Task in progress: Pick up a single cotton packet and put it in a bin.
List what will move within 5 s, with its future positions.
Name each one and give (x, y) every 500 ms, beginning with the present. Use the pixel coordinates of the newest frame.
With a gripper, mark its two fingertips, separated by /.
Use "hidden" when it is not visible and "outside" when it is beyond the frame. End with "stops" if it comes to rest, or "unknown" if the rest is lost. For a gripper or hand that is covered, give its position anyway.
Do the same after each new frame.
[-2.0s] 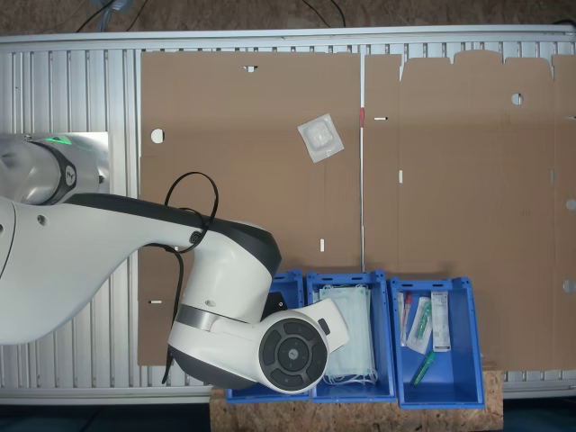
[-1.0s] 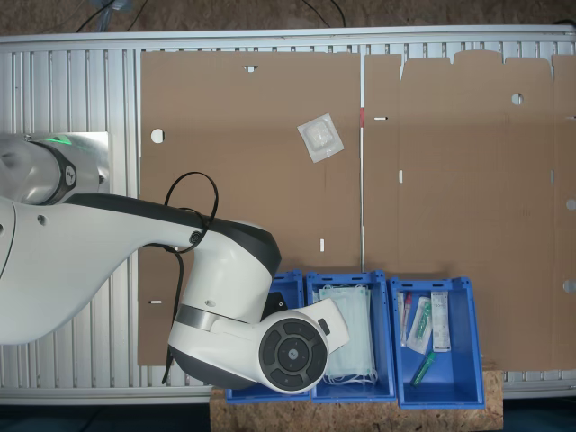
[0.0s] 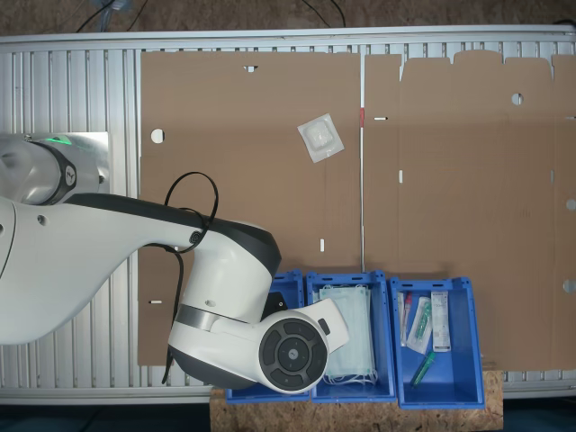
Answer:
gripper: (300, 332)/(257, 353) (300, 332)/(257, 353) (300, 332)/(257, 353) (300, 332)/(257, 353) (302, 328)/(260, 349) (320, 275)/(279, 299) (309, 207)/(272, 231) (312, 166)/(276, 188) (324, 147)/(286, 163) (345, 140)/(307, 149) (340, 135)/(303, 142)

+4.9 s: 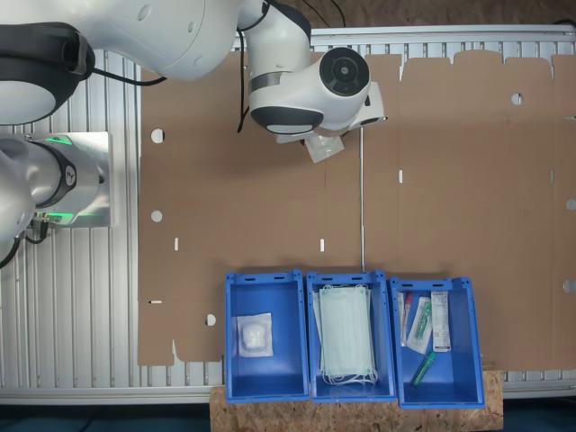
white cotton packet: (320, 138) (319, 139) (320, 138) (321, 138) (321, 138) (321, 139) (322, 139) (323, 138) (324, 137) (327, 141) (317, 166)
gripper: (342, 135)/(305, 143) (337, 136)/(300, 142) (339, 136)/(302, 141) (341, 135)/(304, 140) (341, 135)/(304, 140) (331, 136)/(314, 139) (326, 136)/(322, 137) (326, 136)/(322, 137) (325, 132)/(321, 133) (332, 128)/(327, 129) (316, 155)/(311, 155)

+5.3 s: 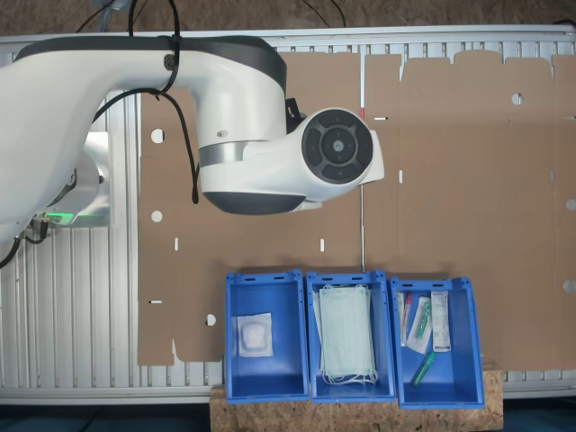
white cotton packet: (305, 190) hidden hidden hidden hidden hidden hidden (269, 317) (273, 312) stops
gripper: (302, 184)/(297, 185) (294, 254)/(289, 255) (279, 308)/(274, 308) (273, 331)/(268, 331) (273, 339)/(267, 339) (271, 336)/(266, 337) (271, 336)/(266, 337) (272, 336)/(264, 337) (287, 335)/(249, 338) stops

